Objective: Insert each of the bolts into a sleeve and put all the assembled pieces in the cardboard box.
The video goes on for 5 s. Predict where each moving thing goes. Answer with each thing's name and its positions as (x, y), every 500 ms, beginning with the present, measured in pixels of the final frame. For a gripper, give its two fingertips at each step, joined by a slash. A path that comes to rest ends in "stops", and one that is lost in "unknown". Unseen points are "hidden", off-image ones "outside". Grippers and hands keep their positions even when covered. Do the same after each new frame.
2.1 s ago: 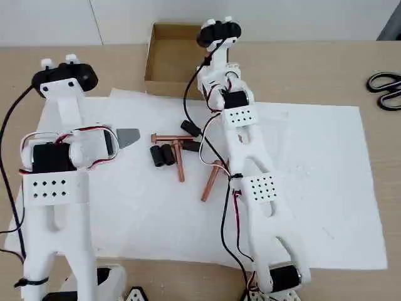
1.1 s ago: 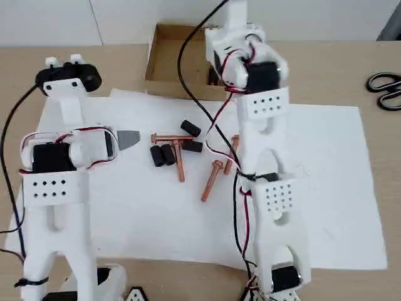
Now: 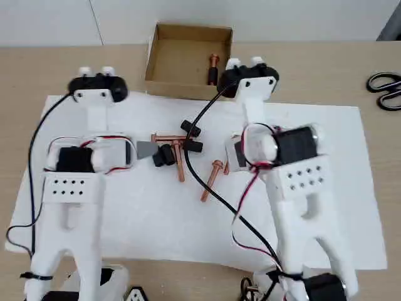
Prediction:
left gripper: (114, 148)/(158, 148) (65, 160)/(106, 146) (67, 162)/(107, 149) stops
right gripper: (227, 143)/(244, 138) (193, 140)/(209, 135) (155, 145)/(171, 139) (136, 149)/(153, 144) (136, 152)/(153, 146) (135, 155)/(152, 149) (135, 157)/(152, 151) (136, 157)/(154, 151) (137, 157)/(155, 151) (147, 157)/(160, 154) (149, 149)/(161, 145)

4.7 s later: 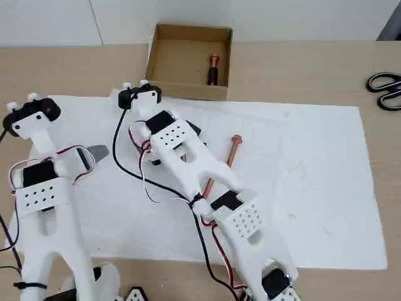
black sleeve: (154, 156) hidden hidden hidden (257, 162) (257, 165) (257, 166) (257, 167) (259, 167) (271, 155) (278, 156)
left gripper: (68, 163)/(108, 150) (68, 163)/(108, 150) (77, 161)/(118, 151) (86, 159)/(128, 151) (91, 157)/(134, 151) (91, 157)/(135, 151) (91, 157)/(135, 151) (93, 157)/(136, 151) (98, 157)/(140, 152) (157, 159)/(193, 170) (189, 158)/(218, 171)
right gripper: (148, 157)/(160, 153) (149, 144)/(162, 140) (188, 150)/(201, 148) (226, 156)/(240, 156) (250, 161)/(263, 163) (250, 164)/(264, 166) (250, 165)/(264, 167) (250, 165)/(264, 167) (253, 165)/(266, 167) (263, 152)/(278, 156) (270, 153)/(285, 157)

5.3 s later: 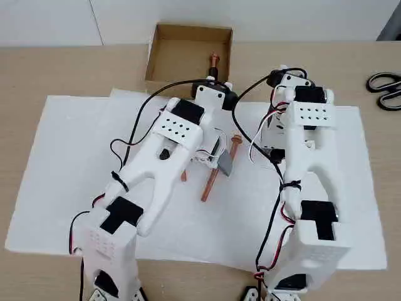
copper bolt: (212, 181) (212, 181) (212, 181) (212, 181) (212, 181) (209, 180) (207, 168) (197, 152) (186, 136) (178, 123) (185, 119)
black sleeve: (278, 156) (278, 156) (278, 156) (278, 156) (278, 156) (278, 156) (278, 156) (270, 152) (262, 146) (254, 141) hidden
left gripper: (200, 160)/(229, 172) (202, 165)/(229, 176) (203, 169)/(221, 176) (206, 170)/(220, 175) (209, 171)/(220, 176) (209, 169)/(217, 175) (208, 157)/(216, 162) (197, 143)/(206, 147) (184, 128)/(193, 131) (174, 116)/(183, 118) (181, 111)/(190, 112)
right gripper: (270, 153)/(285, 157) (270, 153)/(285, 157) (270, 153)/(285, 157) (270, 153)/(285, 157) (270, 153)/(285, 157) (270, 153)/(285, 157) (270, 153)/(285, 157) (263, 151)/(278, 153) (254, 148)/(269, 147) (246, 148)/(262, 144) (245, 157)/(260, 154)

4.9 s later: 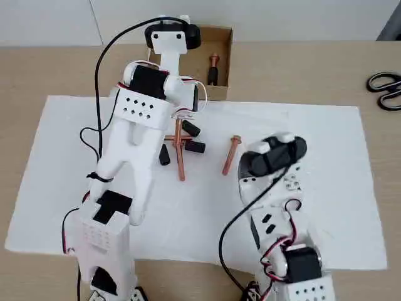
copper bolt: (179, 123) (211, 105) (200, 97) (202, 119) (223, 125) (232, 134) (232, 137) (232, 143) (234, 150) (233, 156) (233, 162)
black sleeve: hidden (253, 161) (253, 161) (243, 164) (235, 170) stops
left gripper: (174, 115)/(184, 116) (206, 96)/(216, 97) (194, 92)/(206, 92) (196, 110)/(210, 111) (218, 116)/(231, 118) (227, 127)/(240, 129) (226, 130)/(239, 132) (227, 136)/(239, 139) (228, 143)/(242, 148) (227, 149)/(241, 155) (226, 154)/(242, 163)
right gripper: (245, 156)/(260, 152) (244, 162)/(259, 159) (244, 162)/(259, 159) (235, 165)/(250, 162) (227, 171)/(242, 168) stops

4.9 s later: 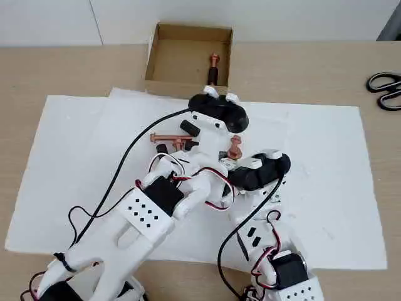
copper bolt: (232, 162) (234, 161) (234, 167) (232, 153) (228, 109) (224, 66) (219, 52) (212, 49) (210, 51) (209, 55) (198, 74)
black sleeve: (234, 172) (234, 172) (234, 173) (234, 173) hidden hidden (218, 53) (213, 52) (210, 55) (209, 59) (194, 75)
left gripper: (226, 155)/(241, 164) (227, 151)/(244, 161) (192, 131)/(223, 136) (160, 121)/(199, 121) (131, 127)/(171, 120) (103, 133)/(143, 119) (98, 136)/(138, 121) stops
right gripper: (226, 173)/(242, 170) (226, 173)/(242, 170) (225, 172)/(241, 170) (224, 155)/(240, 153) (220, 113)/(235, 111) (217, 71)/(231, 69) (212, 57)/(225, 54) (206, 55)/(219, 52) (203, 58)/(216, 55) (203, 63)/(215, 59) (201, 63)/(217, 59)

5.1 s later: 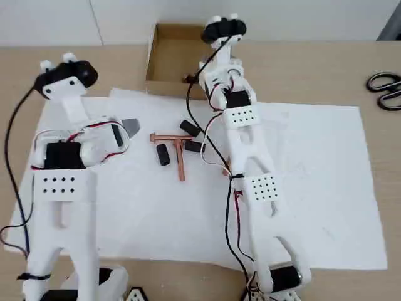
left gripper: (98, 137)/(138, 124) (104, 140)/(143, 129) (119, 147)/(156, 143) (125, 150)/(161, 149) (114, 146)/(150, 141) (109, 145)/(144, 139) (110, 151)/(144, 145) (99, 152)/(131, 144) (91, 154)/(123, 144) (84, 156)/(115, 145) (81, 157)/(112, 145)
right gripper: (201, 62)/(218, 58) (206, 54)/(224, 54) (211, 65)/(229, 65) (223, 78)/(241, 77) (242, 119)/(260, 121) (232, 146)/(249, 149) (187, 146)/(204, 144) (169, 144)/(186, 140) (161, 150)/(178, 145) (154, 155)/(171, 150) (153, 157)/(167, 153)

